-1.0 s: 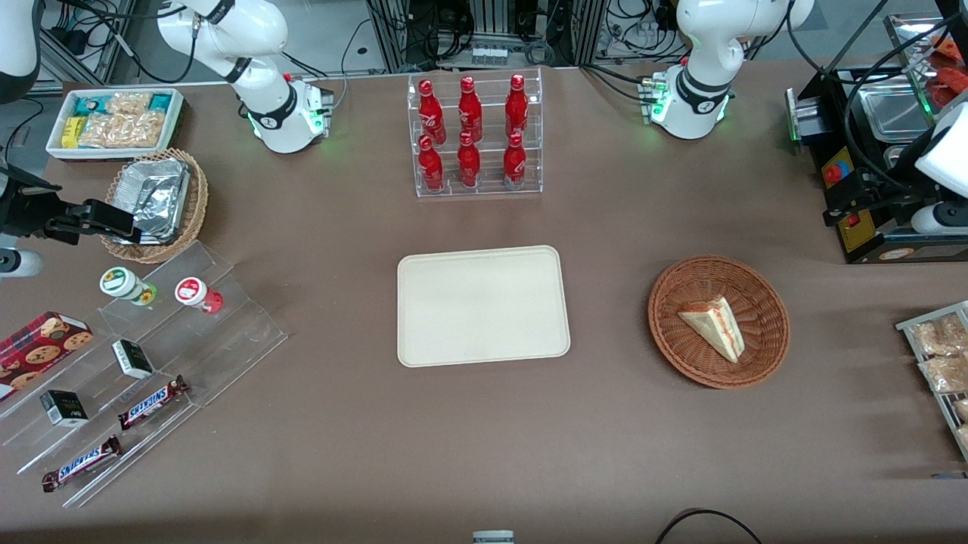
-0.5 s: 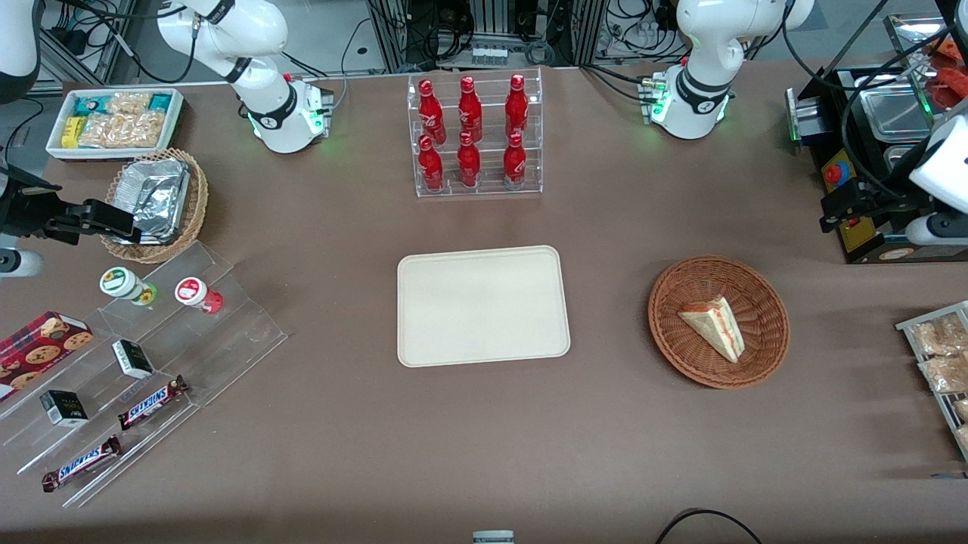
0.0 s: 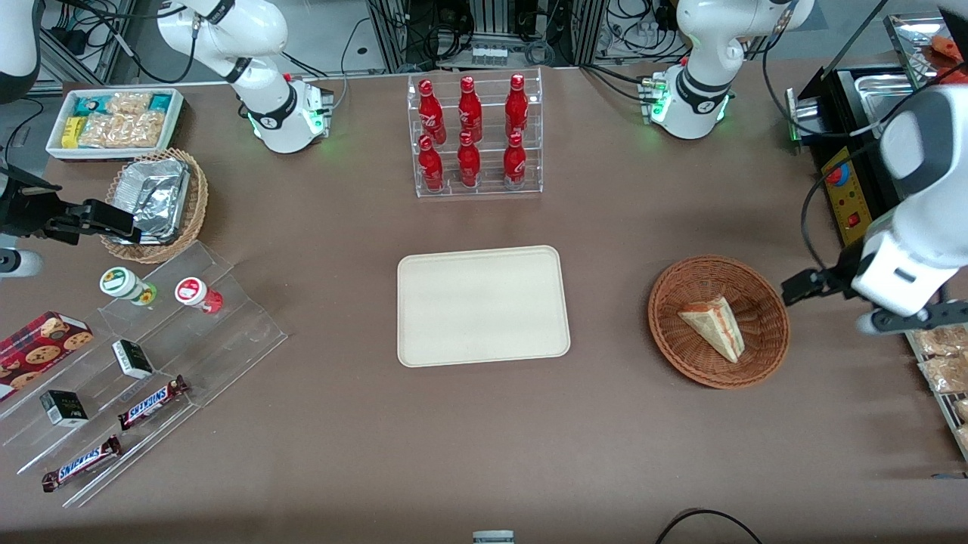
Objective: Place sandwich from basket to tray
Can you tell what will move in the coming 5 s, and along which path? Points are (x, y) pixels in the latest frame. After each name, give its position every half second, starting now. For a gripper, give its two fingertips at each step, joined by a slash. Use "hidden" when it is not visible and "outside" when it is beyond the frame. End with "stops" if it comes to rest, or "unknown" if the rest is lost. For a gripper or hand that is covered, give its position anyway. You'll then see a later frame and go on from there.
triangular sandwich: (714, 326) (714, 326) (714, 326) (714, 326) (714, 326) (716, 326) (707, 316) (629, 296) (554, 298) (508, 303) (488, 305)
gripper: (788, 300)/(842, 293) (748, 330)/(787, 310) (715, 322)/(750, 300) (705, 323)/(739, 302) (698, 328)/(729, 308) (705, 324)/(721, 314) (709, 303)/(717, 300) (621, 276)/(630, 275) (545, 276)/(553, 276) (499, 289)/(506, 289) (485, 293)/(491, 293)

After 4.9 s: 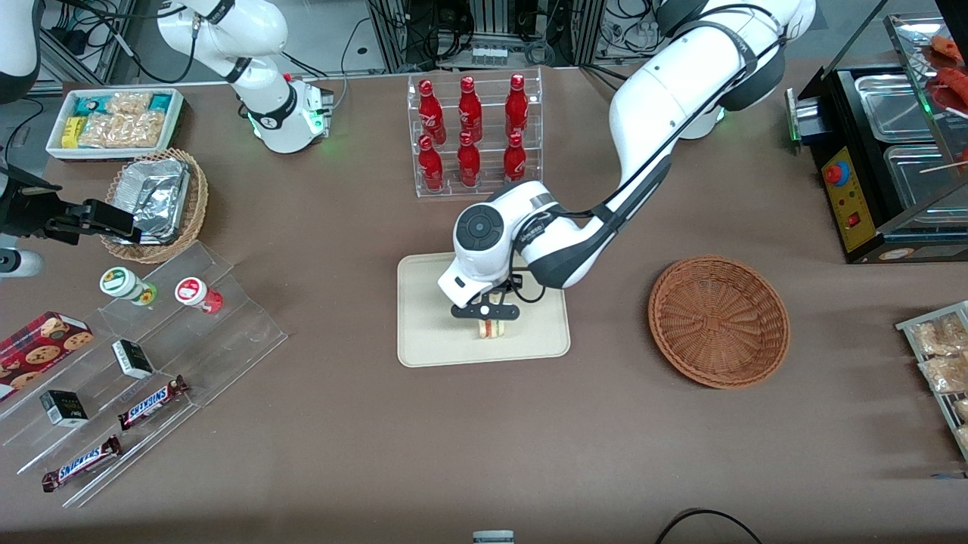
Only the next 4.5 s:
gripper: (487, 293)/(494, 293) (482, 293)/(489, 293) (473, 294)/(493, 295) (466, 296)/(508, 296) (528, 295)/(579, 287) (626, 257)/(683, 253) (699, 245)/(760, 242) (778, 224)/(842, 221) (813, 201)/(876, 198) (801, 202)/(865, 202)

